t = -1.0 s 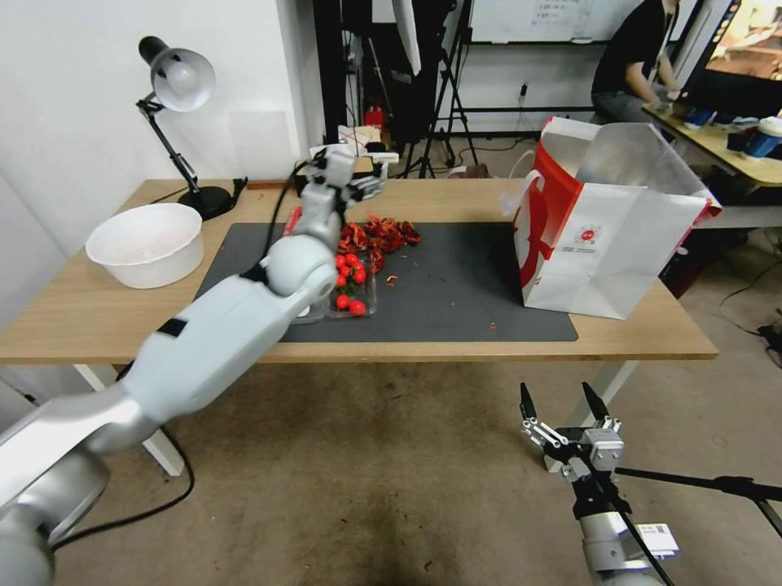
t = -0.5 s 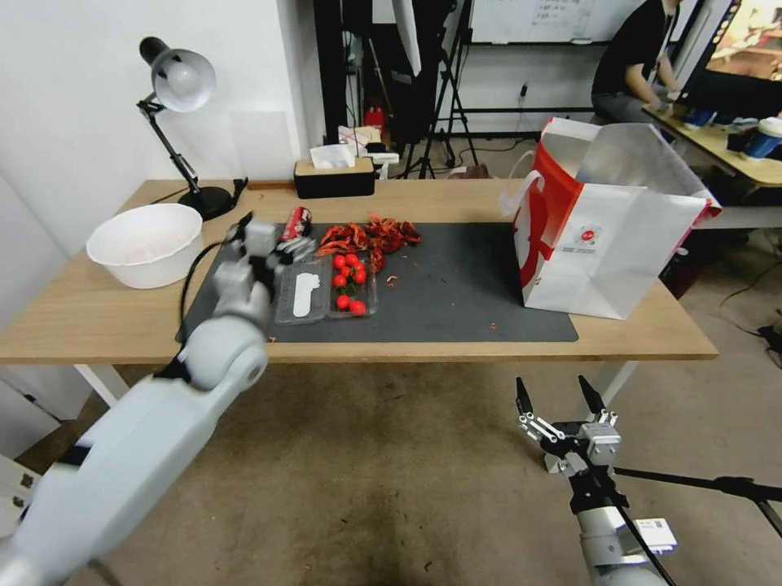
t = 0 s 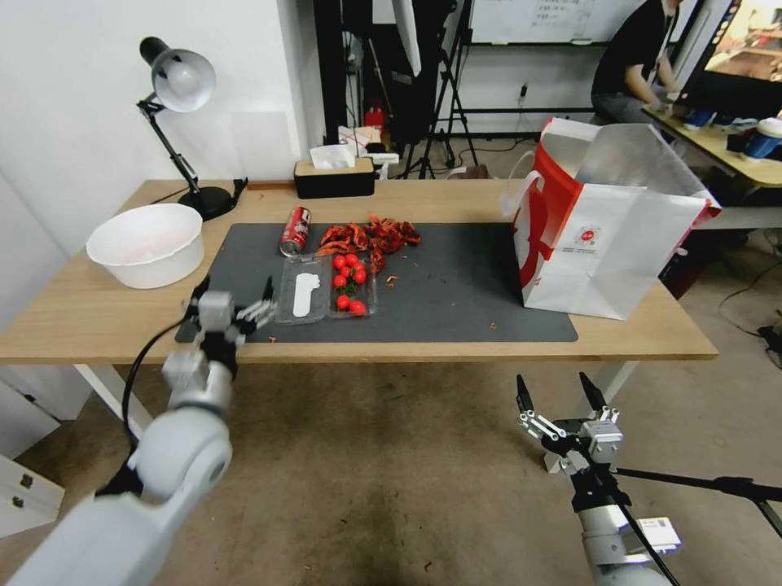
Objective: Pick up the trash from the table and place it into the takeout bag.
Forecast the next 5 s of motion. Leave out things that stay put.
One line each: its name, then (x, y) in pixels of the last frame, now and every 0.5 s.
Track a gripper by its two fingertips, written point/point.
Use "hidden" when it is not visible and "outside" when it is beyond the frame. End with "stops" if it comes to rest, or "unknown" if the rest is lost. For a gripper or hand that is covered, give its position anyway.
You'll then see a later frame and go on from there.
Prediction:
red soda can: (296, 231) (296, 231) (296, 231) (296, 231) (296, 231) (296, 231) (296, 231) (295, 230) (298, 211) (356, 131) (511, 89)
robot's left gripper: (211, 278)/(271, 278) (192, 326)/(254, 324) (202, 342)/(262, 341) (207, 311)/(265, 312) (246, 237)/(295, 239) (260, 222)/(305, 222) (272, 233)/(314, 230) (277, 242)/(313, 238) (279, 242)/(301, 239) (332, 140)/(354, 142) (493, 109)/(517, 124)

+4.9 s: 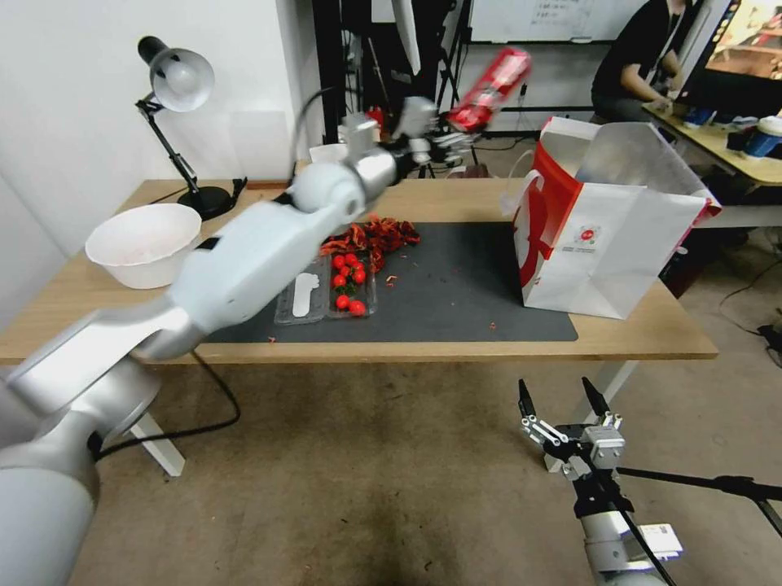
red soda can: (489, 89) (579, 107) (615, 138) (616, 142) hidden hidden hidden hidden hidden hidden hidden
robot's left gripper: (464, 112)/(488, 124) (555, 116)/(577, 138) (580, 138)/(593, 167) (583, 131)/(598, 174) (538, 86)/(576, 131) (402, 104)/(457, 115) (309, 163)/(364, 173) (245, 227)/(302, 230) (237, 274)/(294, 275) (221, 369)/(281, 367) (221, 375)/(281, 371)
robot's right gripper: (582, 380)/(521, 382) (590, 382)/(528, 384) (595, 383)/(533, 383) (597, 383)/(536, 383) (595, 381)/(533, 382) (593, 381)/(531, 382) (592, 378)/(529, 380) (584, 372)/(522, 375) (583, 372)/(521, 375) (580, 364)/(520, 367) (571, 368)/(513, 372)

